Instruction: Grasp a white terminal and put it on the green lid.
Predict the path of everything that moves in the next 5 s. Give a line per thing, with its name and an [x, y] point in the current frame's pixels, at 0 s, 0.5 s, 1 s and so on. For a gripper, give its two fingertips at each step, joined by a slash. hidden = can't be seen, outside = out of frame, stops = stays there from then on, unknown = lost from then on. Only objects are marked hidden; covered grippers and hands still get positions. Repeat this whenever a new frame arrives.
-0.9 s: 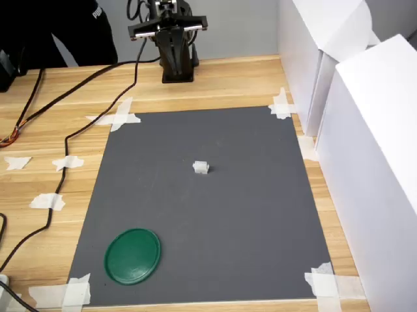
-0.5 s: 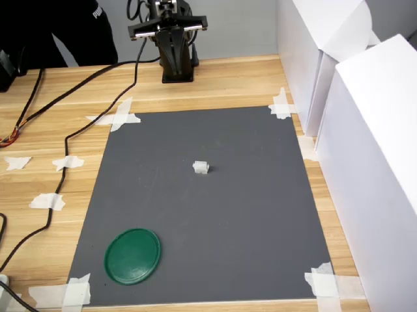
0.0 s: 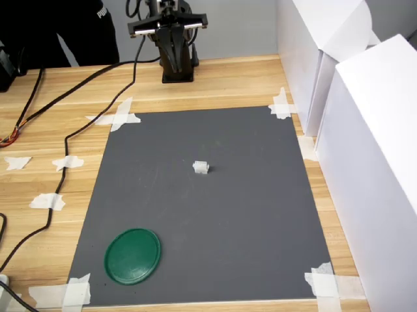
white terminal block: [201, 167] [201, 167] [201, 167] [201, 167] [201, 167] [201, 167] [201, 167] [201, 167] [201, 167] [194, 165] [174, 169]
gripper: [178, 70]/[178, 70] [182, 47]/[182, 47] [184, 65]/[181, 67] [189, 74]/[155, 92] [208, 79]/[182, 103] [198, 114]/[181, 140] [209, 128]/[195, 154] [208, 147]/[196, 175] [207, 154]/[196, 179] [203, 167]/[200, 170] [182, 160]/[178, 164]

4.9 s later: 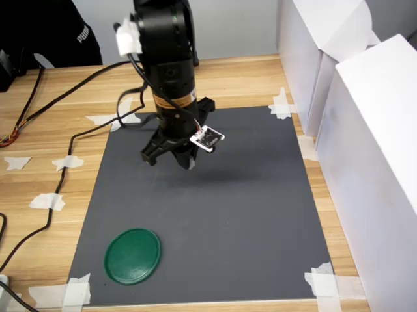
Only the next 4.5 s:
white terminal block: [188, 162] [120, 196] [110, 222] [121, 240] [125, 242] [128, 243] stops
gripper: [189, 160]/[185, 163] [122, 188]/[115, 191] [115, 227]/[108, 230] [129, 237]/[123, 241] [142, 231]/[118, 249] [139, 224]/[100, 244] [126, 138]/[125, 138] [123, 16]/[123, 16] [156, 51]/[156, 51] [162, 58]/[162, 58]

